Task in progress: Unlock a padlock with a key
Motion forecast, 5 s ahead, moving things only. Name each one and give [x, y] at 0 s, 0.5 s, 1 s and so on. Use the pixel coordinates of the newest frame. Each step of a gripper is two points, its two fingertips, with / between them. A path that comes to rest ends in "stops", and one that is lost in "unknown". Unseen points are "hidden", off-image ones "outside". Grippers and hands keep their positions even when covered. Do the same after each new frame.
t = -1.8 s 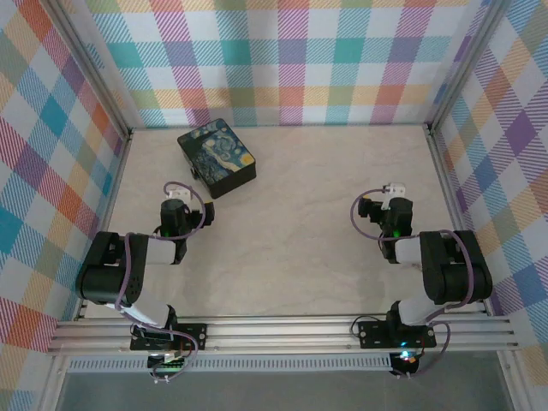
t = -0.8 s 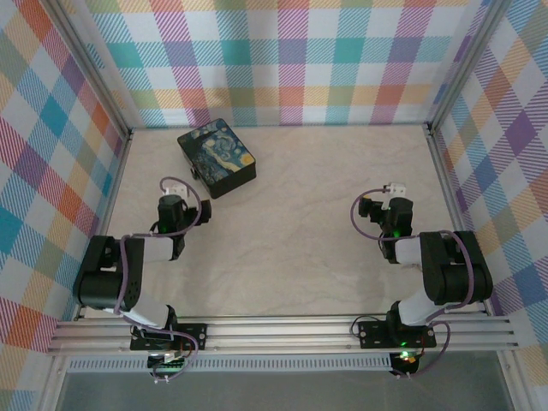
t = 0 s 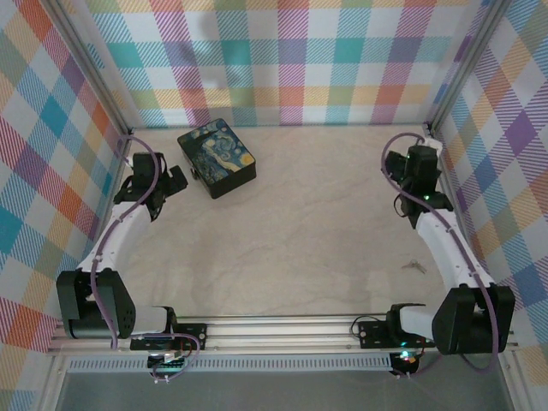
robot's left gripper: [143, 186]/[174, 175] [159, 203]/[190, 194] [156, 197]/[188, 188] [154, 191]/[186, 182] [157, 191]/[188, 182] [166, 206]/[196, 196] [167, 205]/[198, 196] [171, 207]/[202, 199] [173, 204]/[204, 196] [180, 202]/[210, 194] [183, 199]/[213, 192]
robot's right gripper: [402, 157]/[430, 169] [441, 237]/[452, 250] [422, 253]/[430, 263] [415, 254]/[422, 262] [369, 229]/[376, 237] [388, 232]/[399, 245] [400, 264]/[412, 279] [409, 271]/[416, 279] [408, 270]/[409, 271] [392, 221]/[393, 222] [328, 222]/[329, 222]

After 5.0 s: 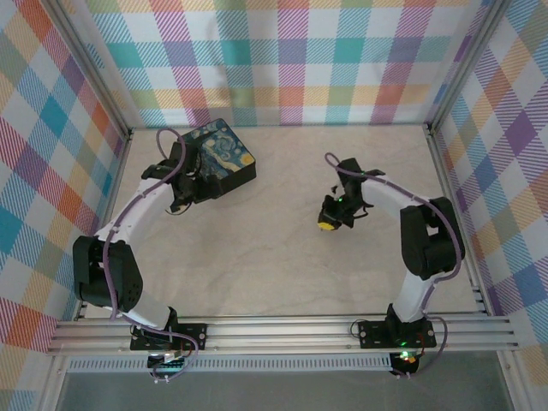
Starry Night painted box: [217, 158] [217, 158] [218, 158] [232, 156] [236, 156] [236, 158] [238, 165] [242, 180] [244, 188] stops
small dark padlock: hidden hidden [196, 174] [219, 181] [225, 180] [225, 180] [234, 186] [253, 200] [264, 207] stops
robot's left gripper: [183, 197]/[213, 190] [183, 190]/[213, 181] [194, 168]/[216, 154] [233, 173]/[257, 164] [248, 144]/[275, 143] [207, 143]/[231, 145] [202, 168]/[228, 166] [233, 198]/[261, 197] [232, 190]/[261, 190] [225, 196]/[254, 196] [231, 197]/[259, 195]
robot's right gripper: [325, 224]/[326, 224] [312, 205]/[330, 212] [292, 190]/[316, 197] [299, 198]/[323, 203] [318, 200]/[341, 207] [310, 204]/[331, 212] [305, 206]/[326, 213] [301, 203]/[320, 211] [312, 209]/[324, 213] [318, 212]/[328, 215] [313, 213]/[323, 214]

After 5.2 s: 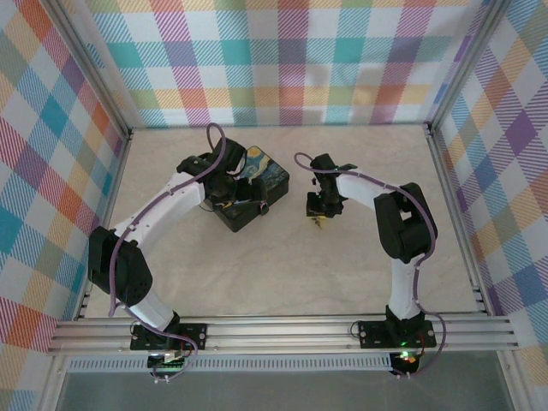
small keys on a ring: [318, 221] [312, 226] [311, 226] [311, 227] [312, 228] [307, 227] [299, 223] [295, 220] stops
robot's left gripper: [231, 196]/[259, 195] [230, 197]/[259, 196] [246, 201]/[271, 196] [245, 201]/[271, 196] [244, 201]/[270, 196] [246, 203]/[272, 199] [269, 213]/[289, 207] [281, 207]/[292, 203] [284, 209]/[293, 207] [288, 211]/[293, 210] [292, 211]/[292, 211]
robot's right gripper: [315, 214]/[322, 214] [319, 218]/[319, 218] [311, 212]/[316, 213] [314, 228]/[323, 230] [316, 228]/[322, 229] [314, 222]/[314, 222] [305, 222]/[305, 222] [301, 221]/[301, 221] [299, 219]/[299, 219] stops

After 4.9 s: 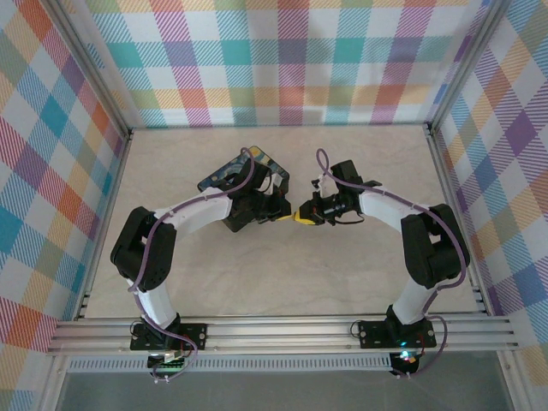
small keys on a ring: [292, 217] [289, 222] [289, 220] [288, 219] [288, 219] [288, 218] [290, 219] [285, 225] stops
robot's left gripper: [291, 211]/[291, 211] [288, 215]/[288, 215] [289, 214]/[289, 214] [288, 212]/[288, 212] [287, 213]/[287, 213] [286, 211]/[286, 211] [279, 210]/[285, 204] [268, 193]/[274, 191] [274, 203]/[280, 207] [277, 207]/[281, 209] [279, 209]/[279, 209]
robot's right gripper: [299, 217]/[299, 217] [306, 209]/[313, 209] [297, 217]/[303, 210] [293, 218]/[297, 212] [291, 217]/[293, 213] [291, 212]/[292, 212] [292, 214]/[292, 214] [290, 216]/[290, 216] [286, 217]/[286, 217] stops

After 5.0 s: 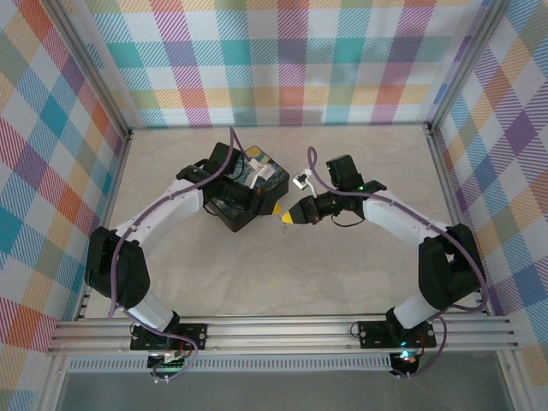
small keys on a ring: [283, 222] [281, 213] [284, 197] [287, 195] [285, 193] [285, 193] [294, 203] [309, 207] [318, 206] stops
robot's left gripper: [279, 209]/[279, 209] [276, 200]/[276, 200] [278, 182]/[278, 182] [279, 179]/[279, 179] [280, 178]/[280, 178] [279, 178]/[279, 178] [262, 185]/[276, 181] [262, 211]/[283, 208] [256, 208]/[273, 203] [253, 204]/[265, 200] [252, 203]/[257, 201]
robot's right gripper: [284, 217]/[284, 217] [290, 212]/[294, 211] [292, 191]/[296, 194] [289, 188]/[293, 191] [287, 184]/[288, 185] [286, 185]/[286, 185] [293, 195]/[293, 195] [319, 199]/[319, 199] [320, 201]/[320, 201] [319, 199]/[319, 199] [320, 205]/[320, 205]

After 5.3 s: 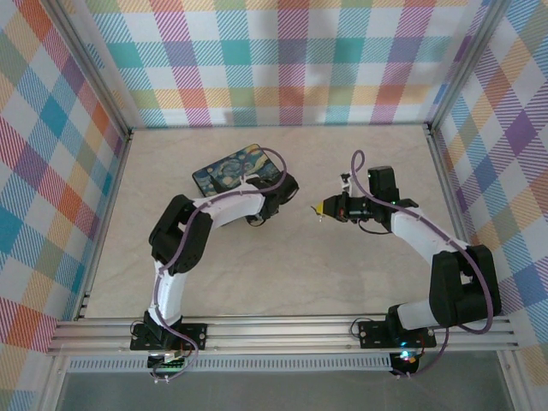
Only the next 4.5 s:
Starry Night painted box: [238, 184] [238, 184] [238, 184] [237, 182] [237, 180] [238, 179] [243, 182] [247, 187] [248, 193] [250, 200]
small keys on a ring: [318, 212] [301, 234] [319, 221] [316, 219] [313, 218] [313, 218] [311, 221] [306, 223] [301, 224] [296, 226]
robot's left gripper: [250, 206]/[255, 205] [252, 193]/[259, 192] [244, 210]/[264, 207] [245, 207]/[260, 202] [251, 203]/[256, 201] [247, 206]/[252, 205] [245, 200]/[251, 200] [248, 200]/[255, 199] [256, 196]/[262, 192] [256, 203]/[262, 199]
robot's right gripper: [319, 208]/[319, 208] [304, 226]/[304, 226] [320, 216]/[320, 216] [316, 213]/[316, 213] [314, 213]/[314, 213] [314, 214]/[314, 214] [316, 217]/[316, 217] [295, 226]/[295, 226] [288, 212]/[288, 212] [295, 217]/[295, 217]

